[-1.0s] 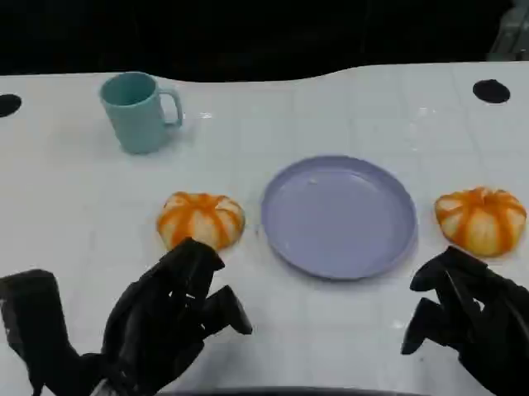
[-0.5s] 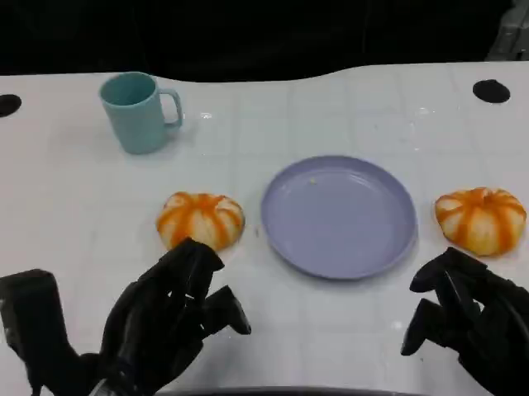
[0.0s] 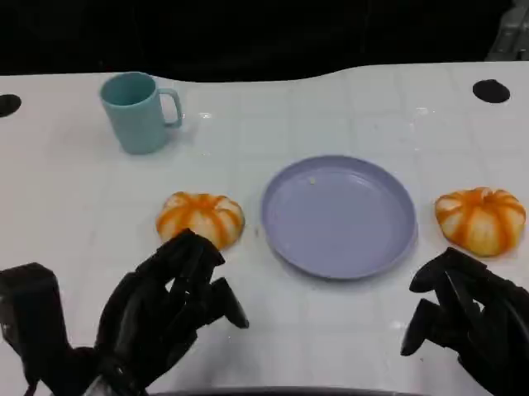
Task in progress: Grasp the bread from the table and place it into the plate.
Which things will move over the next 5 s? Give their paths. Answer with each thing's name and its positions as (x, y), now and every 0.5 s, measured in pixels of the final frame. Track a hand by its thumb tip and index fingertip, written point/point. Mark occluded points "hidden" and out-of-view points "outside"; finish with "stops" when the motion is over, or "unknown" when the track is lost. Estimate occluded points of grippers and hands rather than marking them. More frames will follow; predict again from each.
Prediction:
orange-striped bread bun: (201, 223) (201, 223) (201, 223) (201, 223) (201, 223) (199, 221) (197, 219) (201, 192) (227, 160) (288, 134) (308, 180)
left black robot hand: (246, 325)/(222, 261) (241, 281)/(243, 210) (204, 268)/(227, 167) (191, 267)/(225, 178) (189, 258)/(213, 182) (189, 253)/(208, 190) (189, 250)/(205, 199) (194, 224)/(206, 185) (219, 192)/(232, 153) (277, 167)/(292, 125) (296, 208)/(319, 157)

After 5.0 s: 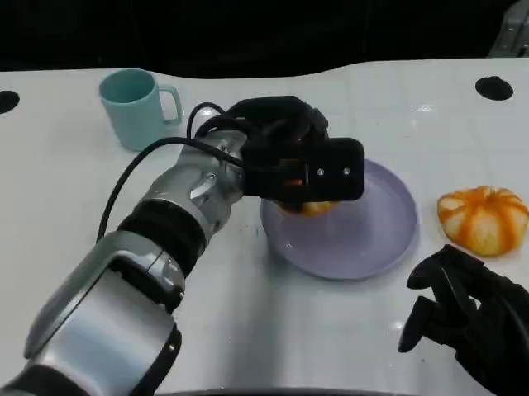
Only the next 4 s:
orange-striped bread bun: (308, 180) (326, 195) (337, 214) (340, 226) stops
left black robot hand: (296, 208)/(319, 157) (317, 220)/(337, 169) (340, 215)/(355, 161) (349, 188)/(360, 134) (334, 187)/(346, 131) (298, 233)/(294, 172) (266, 283)/(246, 217) (257, 307)/(234, 241) (247, 331)/(223, 264)

